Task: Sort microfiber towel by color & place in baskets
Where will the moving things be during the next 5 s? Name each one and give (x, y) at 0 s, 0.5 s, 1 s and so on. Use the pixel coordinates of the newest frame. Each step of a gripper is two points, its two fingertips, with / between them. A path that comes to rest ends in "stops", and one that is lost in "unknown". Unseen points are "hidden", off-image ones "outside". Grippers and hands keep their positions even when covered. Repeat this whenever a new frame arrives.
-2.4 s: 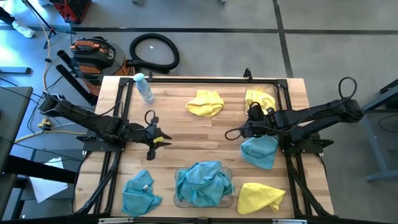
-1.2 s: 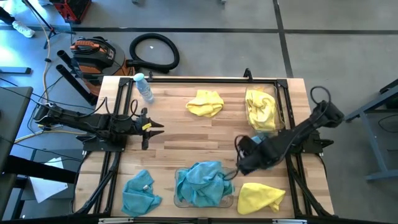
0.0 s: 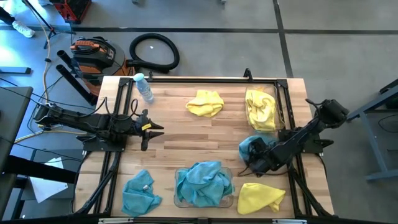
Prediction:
blue microfiber towel: (257, 150) (248, 158) (219, 171) (214, 174) (210, 177) (205, 179) (206, 180) (207, 181) stops
robot's right gripper: (251, 155)/(256, 152) (253, 159)/(254, 159) (227, 170)/(227, 170) (216, 193)/(216, 193) (219, 188)/(219, 188) (218, 191)/(218, 191) (217, 197)/(219, 193) (219, 189)/(222, 183) (207, 187)/(210, 181) (206, 188)/(208, 182) (208, 181)/(210, 175)

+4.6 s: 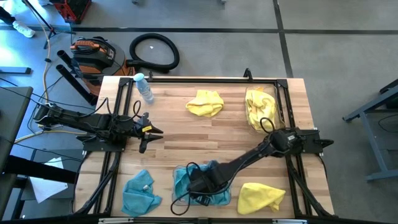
yellow microfiber towel: (205, 104) (205, 104) (205, 104) (205, 104) (205, 104) (205, 104) (218, 100) (236, 95) (266, 110) (268, 115) (265, 113)
robot's right gripper: (205, 188)/(207, 183) (213, 178)/(215, 172) (225, 146)/(227, 142) (219, 108)/(221, 105) (207, 102)/(214, 95) (209, 111)/(216, 105) (214, 108)/(214, 107) (248, 102)/(248, 101) (273, 118)/(273, 118) (278, 125)/(278, 125) (268, 123)/(269, 123)

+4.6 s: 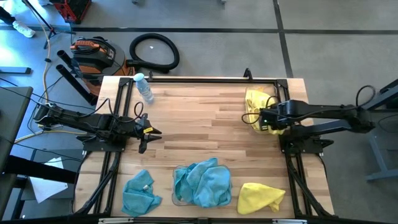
yellow microfiber towel: (267, 116) (264, 113) (260, 110) stops
robot's left gripper: (161, 134)/(162, 138) (161, 134)/(162, 138) (161, 134)/(162, 138) (161, 134)/(162, 138) (161, 134)/(162, 138) (161, 134)/(162, 138) (162, 131)/(162, 135) (162, 130)/(163, 134) (154, 143)/(155, 147) (138, 171)/(140, 174) (137, 186)/(139, 189)
robot's right gripper: (274, 126)/(274, 126) (269, 123)/(269, 123) (265, 120)/(266, 120) (263, 128)/(265, 127) (260, 126)/(266, 125) (265, 116)/(272, 114) (249, 127)/(255, 123) (242, 136)/(248, 131) (239, 150)/(243, 144) (235, 158)/(237, 153) (235, 155)/(237, 151)

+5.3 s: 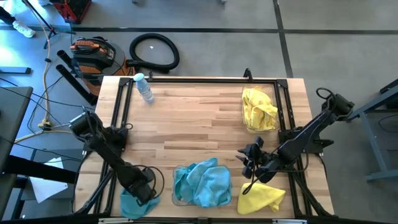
blue microfiber towel with tag: (139, 199) (154, 179) (165, 171) (184, 179) (183, 182) (184, 187) stops
robot's left gripper: (136, 189)/(137, 189) (149, 176)/(149, 176) (160, 168)/(160, 168) (186, 176)/(186, 176) (188, 180)/(188, 180) (192, 181)/(192, 181) (190, 185)/(190, 185) (189, 182)/(189, 182) (189, 180)/(190, 183) (185, 175)/(186, 178) (177, 172)/(179, 176)

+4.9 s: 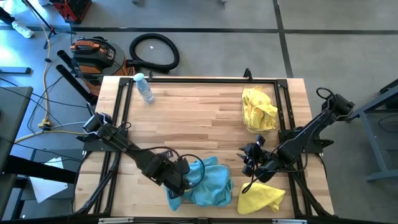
yellow microfiber towel: (259, 198) (259, 198) (259, 198) (259, 198) (259, 198) (259, 198) (259, 198) (259, 198) (257, 198) (253, 186) (249, 133)
robot's left gripper: (178, 173)/(179, 177) (180, 179)/(181, 182) (181, 176)/(182, 180) (186, 176)/(186, 180) (186, 164)/(187, 168) (175, 148)/(176, 152) (168, 135)/(168, 139) (165, 131)/(165, 134) stops
robot's right gripper: (237, 154)/(239, 149) (237, 154)/(239, 149) (237, 154)/(239, 149) (237, 154)/(239, 149) (237, 154)/(239, 149) (238, 157)/(240, 153) (250, 163)/(253, 160) (264, 186)/(268, 185) (260, 196)/(265, 193) (260, 183)/(261, 182) (258, 132)/(258, 131)

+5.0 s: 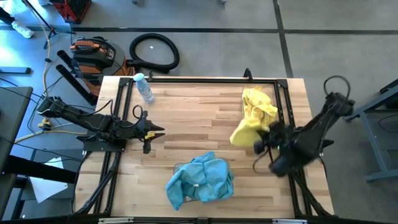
yellow microfiber towel: (249, 133) (256, 113) stops
robot's left gripper: (165, 130)/(165, 134) (165, 130)/(165, 134) (165, 130)/(165, 134) (165, 130)/(165, 134) (165, 130)/(165, 134) (165, 130)/(165, 134) (164, 127)/(164, 131) (160, 131)/(160, 131) stops
robot's right gripper: (258, 132)/(258, 131) (266, 112)/(266, 112) (261, 119)/(261, 119) (256, 124)/(256, 124) (256, 125)/(260, 124) (259, 116)/(264, 114) (265, 122)/(270, 119) (266, 127)/(271, 124) (265, 128)/(270, 124) (261, 128)/(262, 127) (251, 134)/(251, 134)

